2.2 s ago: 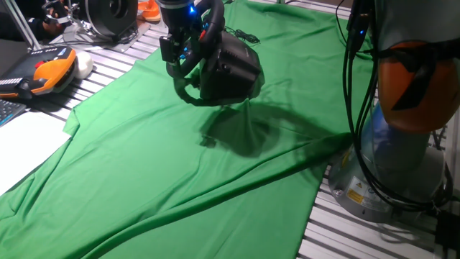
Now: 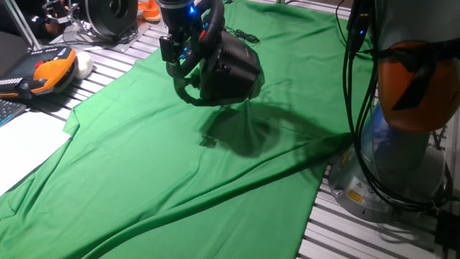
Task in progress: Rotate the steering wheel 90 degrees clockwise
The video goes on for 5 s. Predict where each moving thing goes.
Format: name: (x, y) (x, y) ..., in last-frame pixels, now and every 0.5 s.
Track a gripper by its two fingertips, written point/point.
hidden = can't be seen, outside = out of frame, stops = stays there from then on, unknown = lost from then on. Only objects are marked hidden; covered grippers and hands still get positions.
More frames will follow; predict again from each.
robot gripper: (175, 72)/(193, 65) (175, 72)/(193, 65) (175, 72)/(193, 65) (174, 71)/(195, 62) (175, 69)/(197, 58) (176, 66)/(197, 54) (176, 56)/(196, 46) (175, 37)/(191, 30) (174, 17)/(187, 13) (172, 6)/(185, 2) outside

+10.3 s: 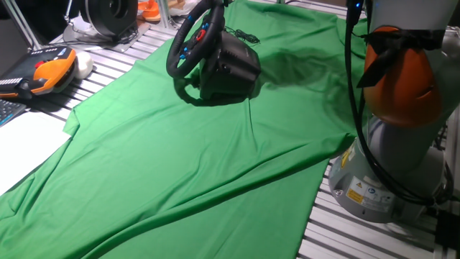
robot gripper: (211, 6)/(224, 8) (212, 9)/(222, 10) (212, 11)/(222, 12) (210, 13)/(222, 14) (209, 16)/(222, 18) (208, 20)/(222, 21) (207, 22)/(222, 24) (206, 24)/(222, 26) (204, 24)/(223, 25) (202, 27)/(223, 28) (201, 29)/(222, 30)

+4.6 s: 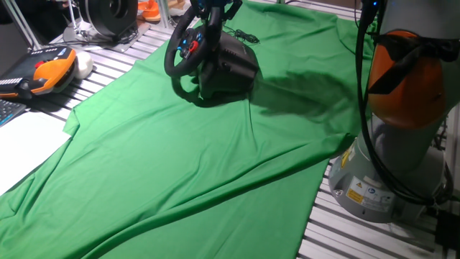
robot gripper: (202, 28)/(223, 29) (201, 29)/(222, 30) (200, 33)/(220, 34) (199, 36)/(217, 38) (198, 38)/(216, 40) (196, 40)/(214, 43) (195, 43)/(213, 46) (193, 45)/(211, 48) (192, 47)/(209, 51) (191, 47)/(210, 51) (192, 42)/(213, 47)

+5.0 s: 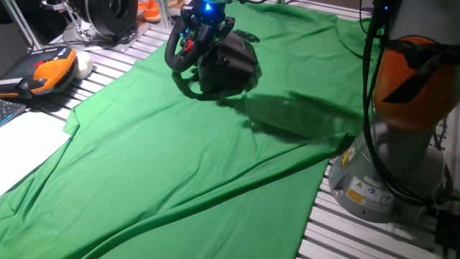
robot gripper: (192, 42)/(213, 47) (193, 36)/(216, 40) (194, 29)/(219, 32) (195, 26)/(220, 30) (196, 27)/(219, 31) (197, 29)/(218, 32) (198, 31)/(217, 34) (197, 34)/(215, 38) (196, 39)/(212, 43) (195, 42)/(209, 46) (195, 43)/(206, 46)

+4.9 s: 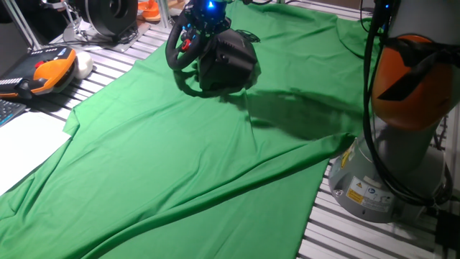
robot gripper: (194, 44)/(206, 47) (196, 39)/(207, 42) (199, 31)/(209, 34) (201, 26)/(210, 28) (201, 24)/(210, 26) (201, 22)/(211, 25) (201, 19)/(215, 21) (201, 16)/(219, 18) (201, 13)/(221, 16) (202, 16)/(220, 18) (203, 17)/(219, 20)

